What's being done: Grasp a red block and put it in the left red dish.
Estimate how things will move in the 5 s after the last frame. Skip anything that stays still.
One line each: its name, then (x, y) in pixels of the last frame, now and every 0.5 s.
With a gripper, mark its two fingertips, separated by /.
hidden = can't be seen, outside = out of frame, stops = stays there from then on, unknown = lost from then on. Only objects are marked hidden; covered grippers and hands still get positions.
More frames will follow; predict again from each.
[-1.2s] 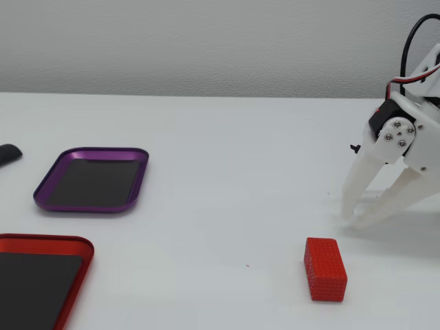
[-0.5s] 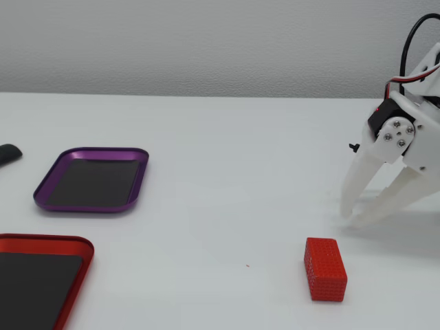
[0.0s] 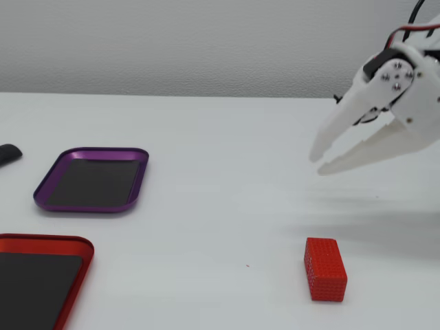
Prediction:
red block: (325, 269) (325, 269) (329, 269) (332, 270) (331, 270) (312, 266) (185, 156) (36, 189) (2, 193) (25, 228) (29, 241)
white robot gripper: (313, 160)/(320, 172) (264, 148)/(331, 170) (272, 199)/(341, 217) (279, 250)/(351, 264) (288, 278)/(351, 285) (285, 280)/(329, 283) (160, 149)/(191, 184) (26, 174)/(34, 224) (0, 183)/(1, 231) (3, 229)/(33, 257) (1, 245)/(38, 267)

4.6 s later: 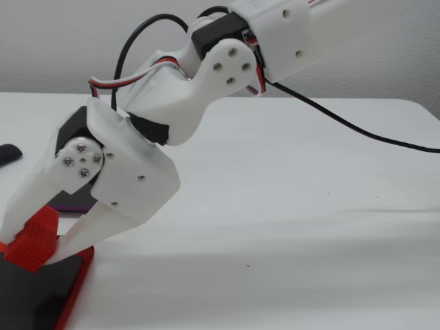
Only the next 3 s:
white robot gripper: (3, 241)/(41, 264) (0, 246)/(38, 268) (0, 221)/(34, 267) outside outside outside (288, 177)/(325, 208)

